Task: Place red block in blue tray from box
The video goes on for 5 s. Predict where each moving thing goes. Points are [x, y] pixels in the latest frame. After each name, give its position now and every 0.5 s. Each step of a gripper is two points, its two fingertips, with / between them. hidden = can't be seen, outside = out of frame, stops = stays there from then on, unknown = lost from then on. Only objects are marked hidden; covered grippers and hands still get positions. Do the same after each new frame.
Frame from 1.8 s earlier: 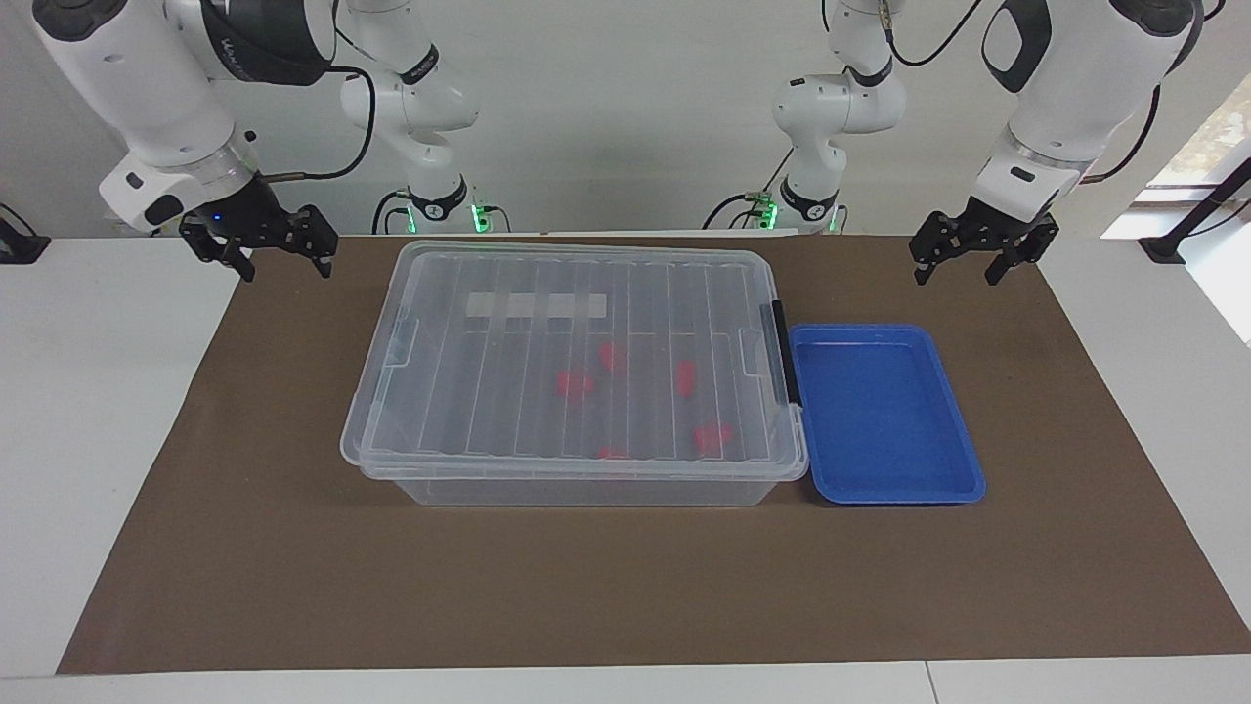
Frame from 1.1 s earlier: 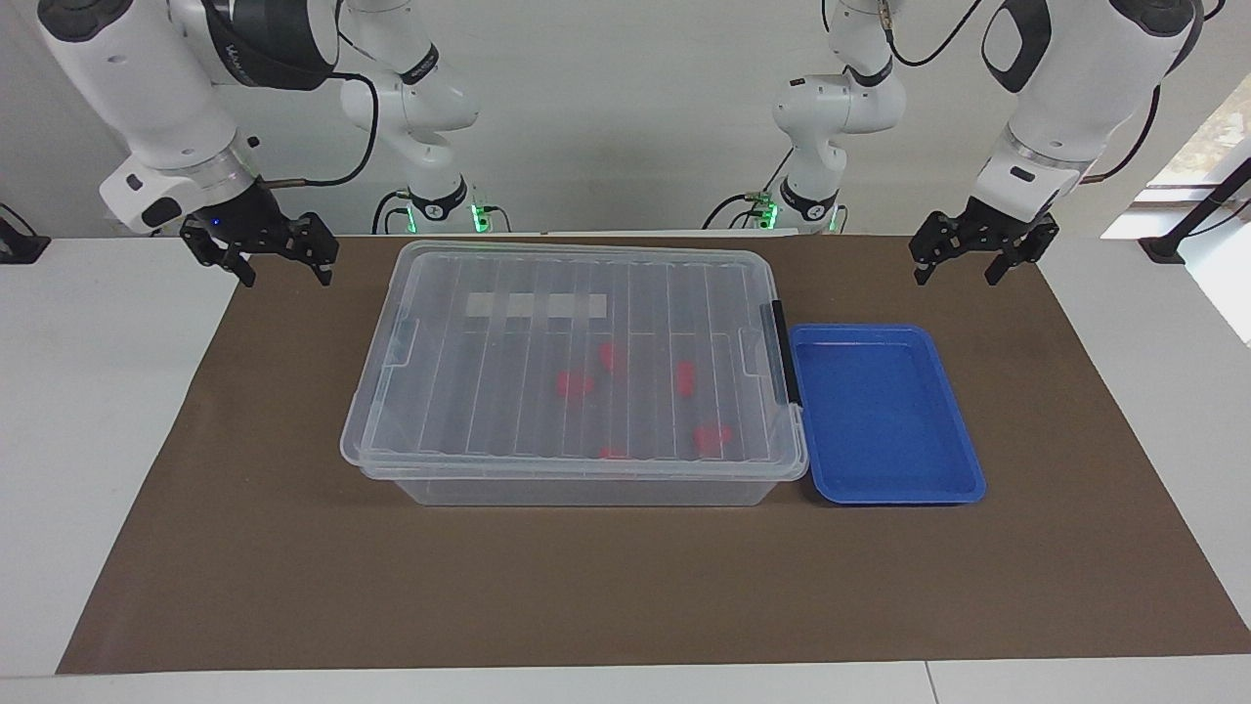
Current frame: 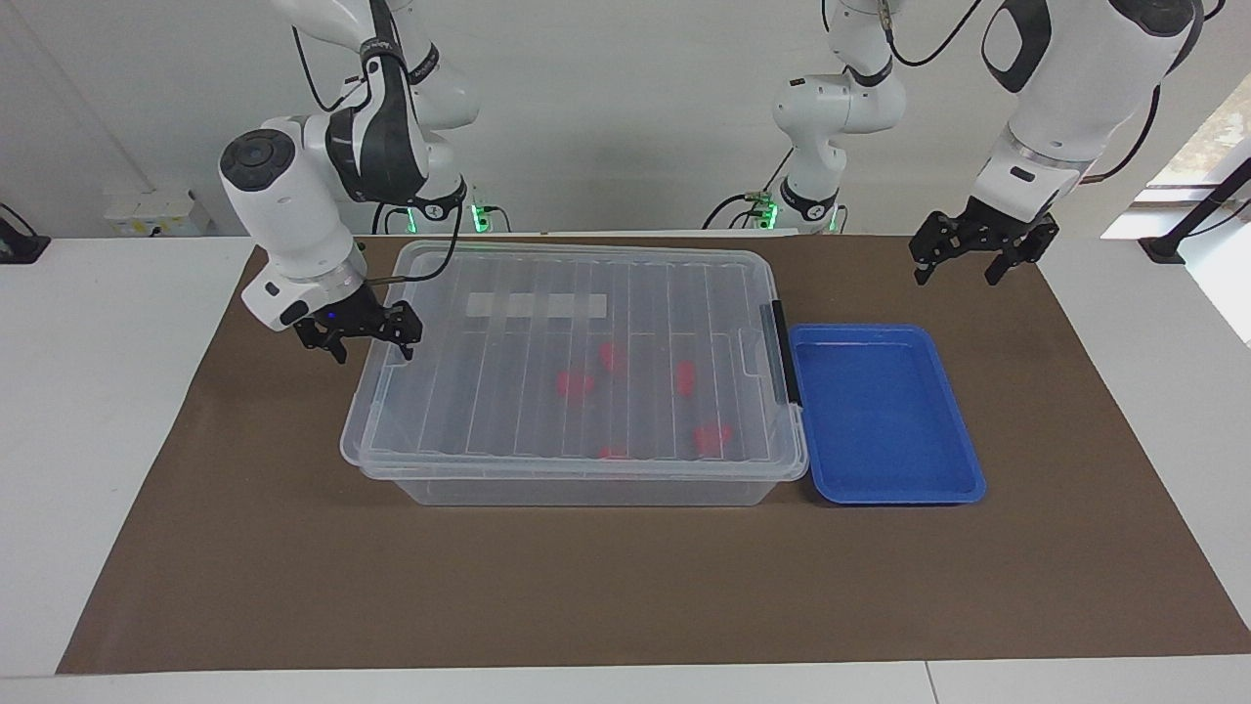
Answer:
clear plastic box lid: [577, 358] [566, 358] [553, 358] [525, 358] [500, 358] [480, 358] [464, 356] [447, 356] [434, 356] stops
robot's left gripper: [927, 278]/[993, 277] [927, 278]/[993, 277] [927, 278]/[993, 277] [925, 278]/[991, 277] [923, 278]/[989, 277] [892, 285]/[959, 287] [770, 304]/[833, 309] [693, 333]/[750, 333] [673, 354]/[725, 353] [657, 368]/[707, 369] [659, 374]/[704, 374]
robot's right gripper: [345, 358]/[407, 355] [324, 356]/[384, 353] [308, 354]/[369, 351] [276, 354]/[337, 349] [252, 351]/[313, 346] [226, 349]/[289, 341] [207, 345]/[269, 337] [194, 342]/[257, 334] [183, 340]/[246, 332] [176, 338]/[242, 328] [212, 309]/[283, 297]

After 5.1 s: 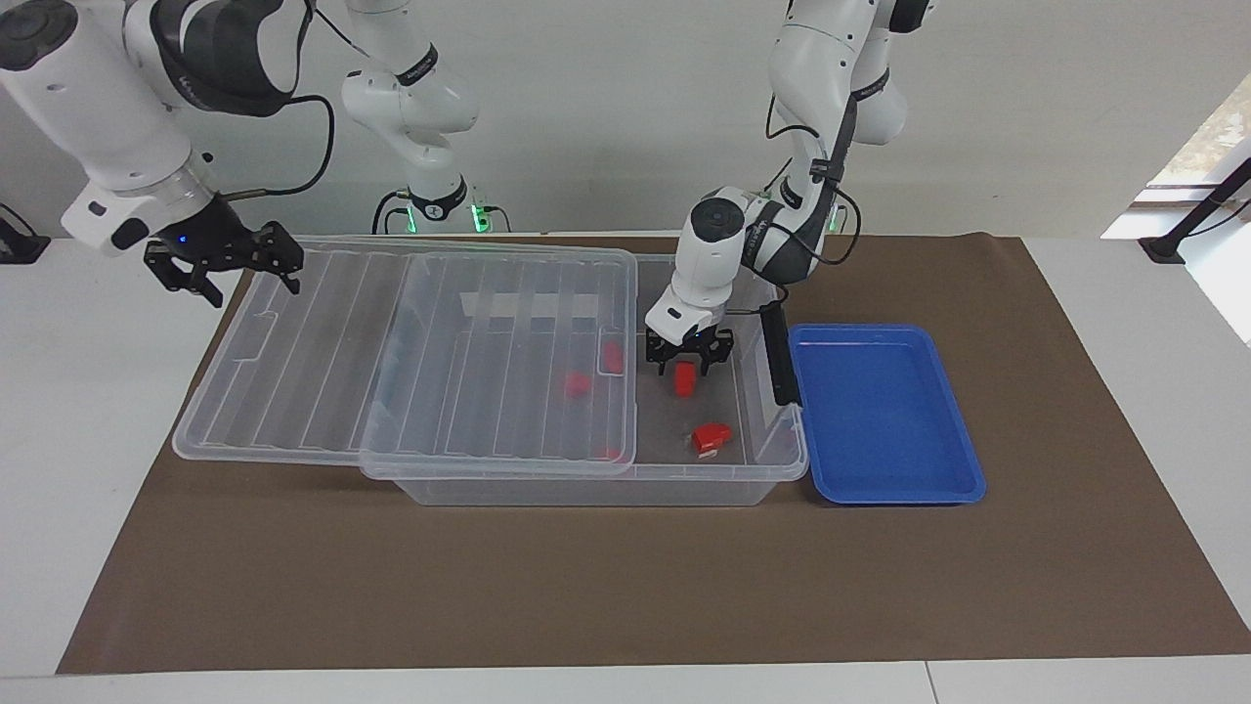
red block: [684, 377] [693, 357] [730, 316] [839, 338] [893, 369] [879, 407] stops
robot's left gripper: [661, 375]/[703, 375] [682, 357]/[700, 357] [711, 308]/[731, 307] [834, 332]/[854, 331] [884, 364]/[904, 363] [871, 402]/[890, 402] [860, 393]/[912, 393] [904, 332]/[967, 333] [931, 281]/[999, 281] [948, 279]/[1015, 277] [948, 279]/[1015, 277]
robot's right gripper: [220, 302]/[291, 290] [265, 280]/[336, 271] [263, 281]/[334, 271] [264, 281]/[334, 271] [264, 281]/[334, 271] [264, 281]/[334, 271] [263, 281]/[334, 272] [261, 281]/[332, 272] [252, 281]/[322, 273] [205, 298]/[278, 289] [166, 322]/[198, 316]

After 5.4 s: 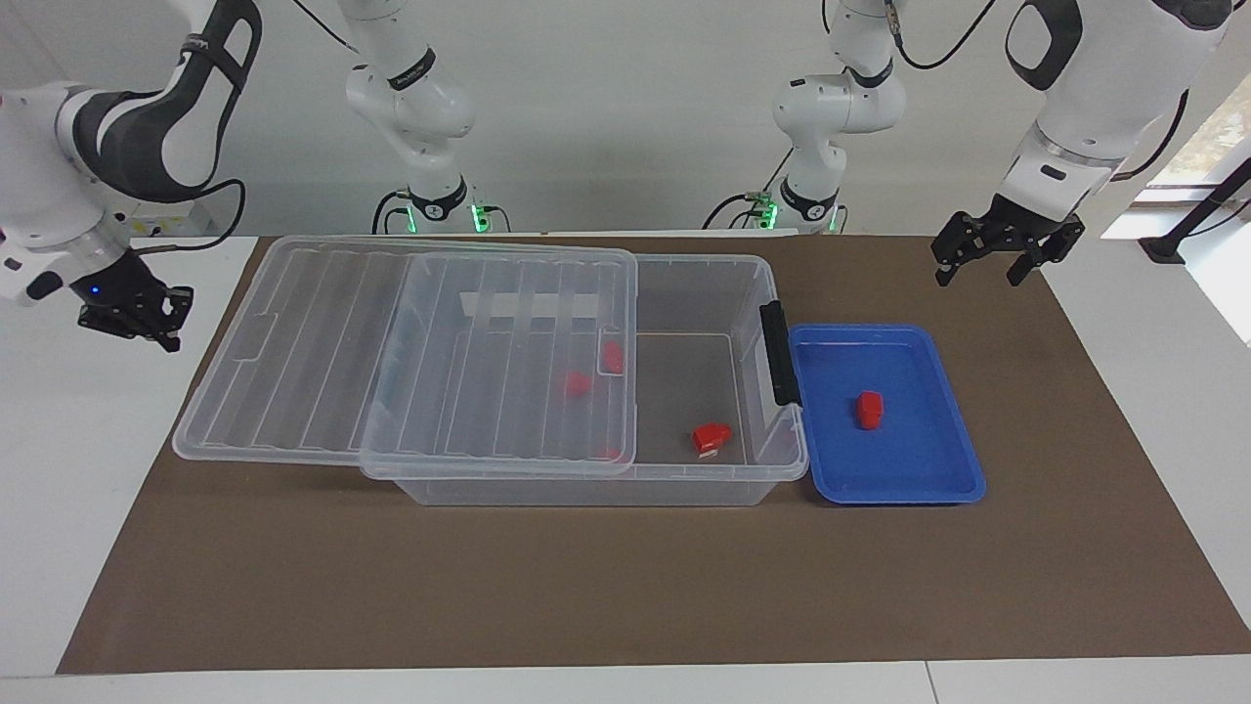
clear plastic box lid: [428, 356] [432, 356] [458, 357] [489, 358] [528, 360] [544, 360] [553, 360] [574, 362] [586, 364] stops
robot's right gripper: [172, 346]/[172, 345] [215, 362]/[216, 362] [245, 367]/[245, 366] [284, 369]/[285, 369] [315, 369]/[316, 369] [336, 367]/[336, 367] [343, 367]/[344, 367] [370, 366]/[371, 366] [366, 360]/[367, 360] [316, 308]/[342, 305] [265, 271]/[335, 266]

